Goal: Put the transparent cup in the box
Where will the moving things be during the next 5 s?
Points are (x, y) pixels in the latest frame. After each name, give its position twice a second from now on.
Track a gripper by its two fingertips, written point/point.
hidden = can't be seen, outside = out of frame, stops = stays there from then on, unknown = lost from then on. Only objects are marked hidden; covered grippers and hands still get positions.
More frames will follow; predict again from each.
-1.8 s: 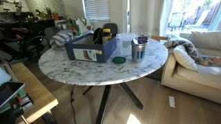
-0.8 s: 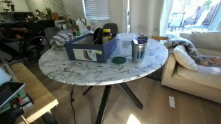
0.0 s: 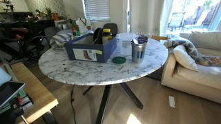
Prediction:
gripper: outside outside/(52, 4) (52, 5)/(53, 9) (68, 5)/(69, 8) (102, 3)/(99, 0) (111, 11)/(108, 8) (110, 11)/(106, 6) (106, 14)/(100, 9) (105, 23)/(99, 17) (119, 31)/(113, 27) (120, 30)/(113, 26)

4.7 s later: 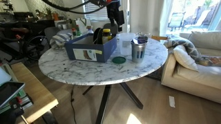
transparent plastic cup: (127, 44) (127, 44) (127, 44) (130, 44) (131, 43) (131, 43) (132, 43) (134, 43) (135, 35) (134, 28) hidden
gripper: (120, 31)/(113, 27) (123, 27)/(116, 23) (123, 32)/(117, 26) (122, 36)/(117, 30) (129, 30)/(124, 23) (135, 28)/(129, 22) (130, 38)/(124, 33) (130, 41)/(127, 39) (132, 34)/(132, 33) (122, 9)/(122, 9) outside

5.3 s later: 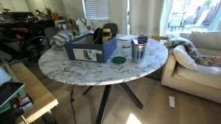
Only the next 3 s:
transparent plastic cup: hidden hidden hidden (85, 8) (89, 15) (87, 24) (88, 30)
gripper: outside outside outside (81, 2)/(80, 2) (85, 10)/(85, 10) (82, 22)/(82, 21) (82, 28)/(80, 28)

